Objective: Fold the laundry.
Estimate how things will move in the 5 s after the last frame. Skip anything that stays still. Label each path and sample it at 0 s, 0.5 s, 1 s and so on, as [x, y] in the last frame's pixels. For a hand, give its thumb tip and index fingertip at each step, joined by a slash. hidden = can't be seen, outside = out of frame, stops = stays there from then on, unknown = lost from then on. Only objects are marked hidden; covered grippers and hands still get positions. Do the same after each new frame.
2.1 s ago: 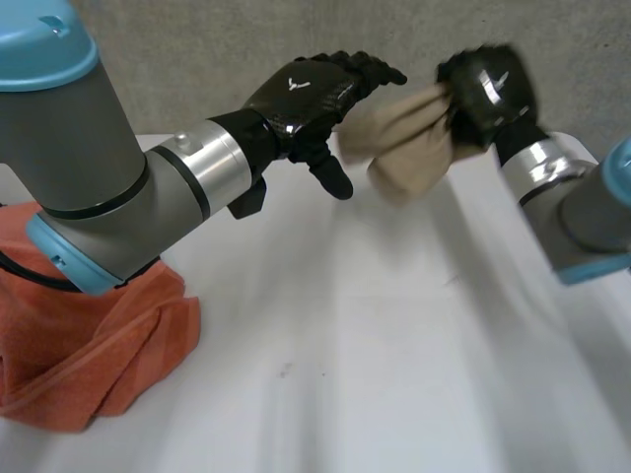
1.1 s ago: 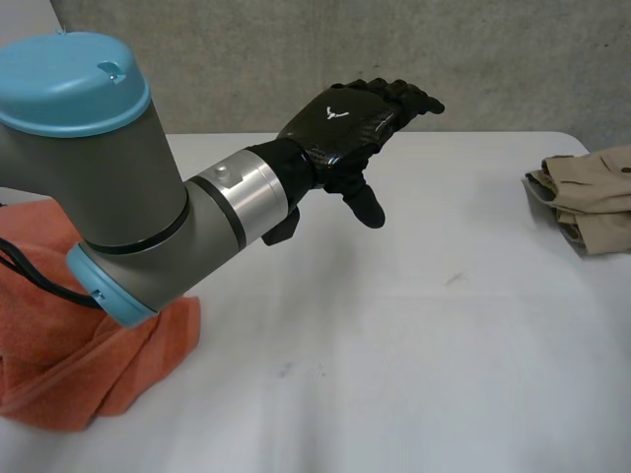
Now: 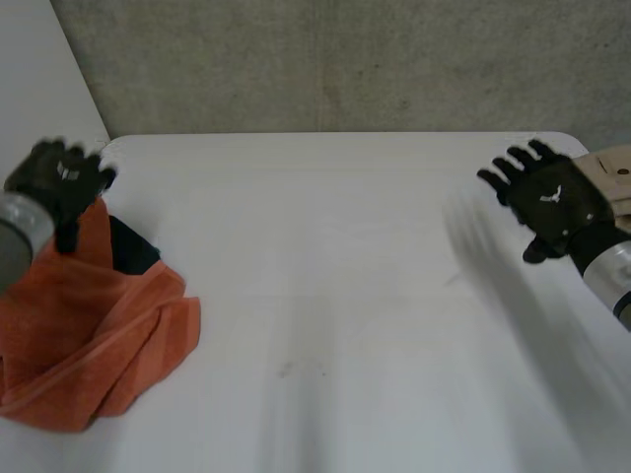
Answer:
orange towel: [79, 325] [200, 265] [279, 241] [297, 273] [340, 265] [369, 239] [350, 231] [346, 144] [344, 182] [353, 222] [362, 238]
left robot hand: [66, 247]/[112, 173] [189, 186]/[217, 139] [256, 179]/[276, 136] [241, 253]/[267, 179] [242, 269]/[274, 193] [274, 229]/[294, 182] [259, 204]/[266, 176] [216, 93]/[227, 70] [234, 193]/[250, 155] [216, 263]/[239, 216] [201, 290]/[230, 242]
right robot hand: [528, 257]/[480, 173] [539, 231]/[502, 139] [505, 235]/[481, 144] [405, 285]/[395, 210] [393, 232]/[384, 189] [409, 181]/[398, 148] [459, 176]/[441, 143] [486, 82]/[472, 49] [479, 171]/[463, 139] [503, 234]/[485, 204] [521, 263]/[501, 233]

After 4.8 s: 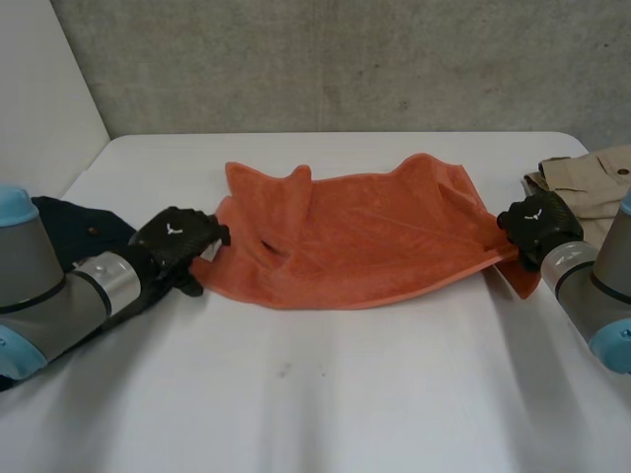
orange towel: [361, 238] [363, 238] [364, 238] [378, 212] [389, 160] [377, 122] [366, 129] [367, 277] [383, 286] [383, 275] [388, 273]
left robot hand: [197, 291]/[227, 239] [207, 289]/[234, 245] [210, 275]/[231, 238] [178, 207]/[192, 179] [133, 137]/[145, 102] [150, 129]/[163, 92] [164, 167]/[181, 129] [172, 330]/[197, 294] [191, 268]/[215, 230] [209, 247]/[239, 177] [211, 267]/[243, 189]
right robot hand: [523, 259]/[504, 231] [519, 269]/[498, 237] [516, 273]/[496, 240] [555, 229]/[533, 194] [604, 150]/[582, 112] [579, 124]/[563, 86] [560, 145]/[545, 109] [563, 305]/[536, 278] [565, 266]/[539, 233] [548, 278]/[518, 214] [594, 292]/[570, 249]

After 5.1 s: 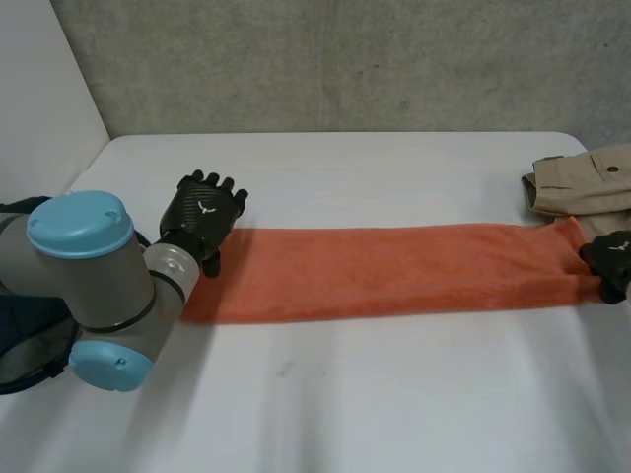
orange towel: [389, 273] [407, 275] [360, 280] [354, 289] [342, 292] [329, 293] [327, 293] [324, 291] [330, 266] [488, 72] [561, 132]
left robot hand: [211, 273]/[243, 194] [200, 265]/[231, 180] [207, 255]/[238, 167] [230, 257]/[265, 167] [242, 248]/[271, 154] [265, 243]/[298, 147] [302, 251]/[349, 154] [330, 258]/[388, 161] [324, 257]/[382, 159] [306, 214]/[359, 108] [326, 232]/[386, 126]
right robot hand: [606, 295]/[585, 258] [373, 241]/[340, 204] [383, 272]/[341, 209] [431, 279]/[397, 224] [402, 277]/[370, 207] [364, 302]/[324, 213] [364, 336]/[320, 252] [362, 354]/[319, 280] [365, 296]/[341, 248] [521, 73]/[517, 28] outside

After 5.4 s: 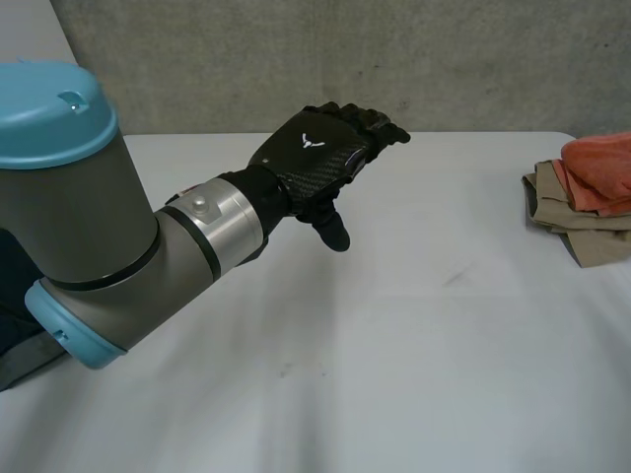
dark navy shorts: [61, 283] [61, 283] [71, 273] [182, 204] [321, 224] [316, 242] [330, 235] [360, 233] [348, 255] [341, 229] [331, 190]
left robot hand: [341, 245]/[406, 138] [320, 230]/[393, 110] [60, 211]/[101, 155] [170, 160]/[189, 127] [265, 186]/[286, 129] [216, 209]/[238, 149] [204, 244]/[222, 211] [234, 260]/[254, 223] [239, 264]/[259, 228] [234, 221]/[254, 189] outside
right robot hand: outside outside [498, 262]/[455, 176] [508, 304]/[460, 221] [519, 299]/[482, 209] [494, 265]/[470, 195] [456, 199]/[443, 168] [472, 188]/[461, 142] [466, 316]/[451, 240] [464, 246]/[446, 206] outside

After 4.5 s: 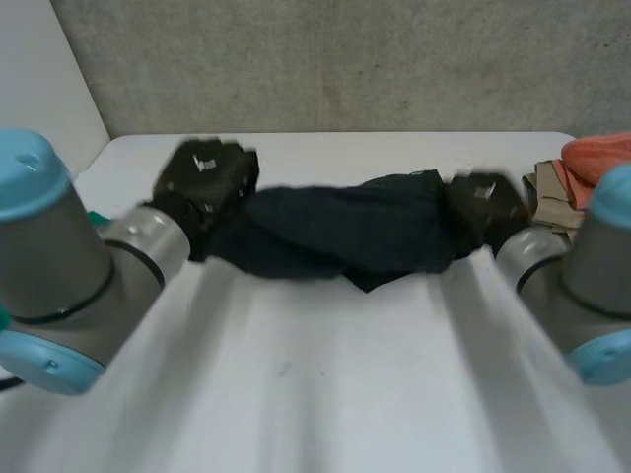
dark navy shorts: [340, 227] [330, 187] [330, 265] [330, 281] [327, 278] [326, 268] [330, 268] [322, 264] [324, 268] [348, 291] [359, 206]
left robot hand: [234, 217]/[253, 185] outside [219, 100]/[225, 4] [216, 354]/[244, 261] [223, 420]/[257, 343] [226, 362]/[250, 316] [213, 394]/[246, 340] [219, 303]/[243, 254] [214, 326]/[241, 277] [228, 357]/[259, 307] [242, 337]/[271, 296]
right robot hand: [463, 239]/[446, 202] outside [455, 137]/[451, 41] [483, 310]/[448, 246] [468, 344]/[427, 294] [451, 317]/[417, 279] [510, 340]/[467, 286] [475, 347]/[439, 288] [471, 329]/[436, 281] [503, 315]/[473, 278] [515, 313]/[488, 282]

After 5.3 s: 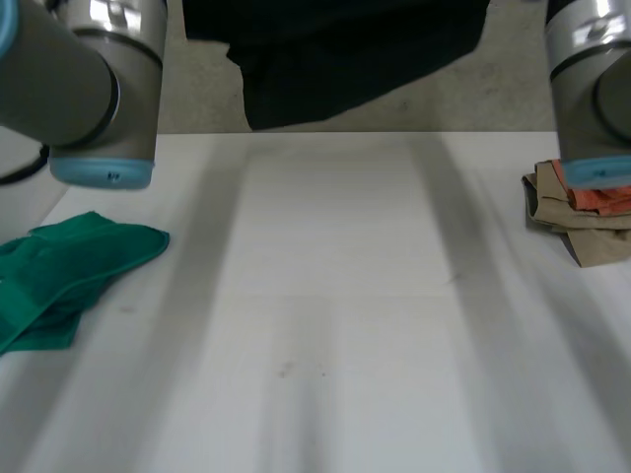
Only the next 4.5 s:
dark navy shorts: [333, 20] [344, 195] [359, 281] [364, 280] [363, 258] [382, 262] [363, 274] [350, 282] [350, 286] [345, 283]
left robot hand: outside [219, 337]/[248, 288] [238, 292]/[262, 250] [249, 265]/[274, 210] [254, 257]/[282, 178] [244, 243]/[270, 153] [250, 216]/[275, 117] [272, 245]/[295, 166] [297, 295]/[321, 245] [335, 258]/[386, 171]
right robot hand: outside [481, 301]/[453, 266] [495, 299]/[468, 267] [495, 299]/[470, 262] [486, 300]/[462, 255] [433, 254]/[402, 214] [386, 251]/[338, 180] [394, 277]/[349, 198] [421, 305]/[390, 237] [395, 341]/[356, 262]

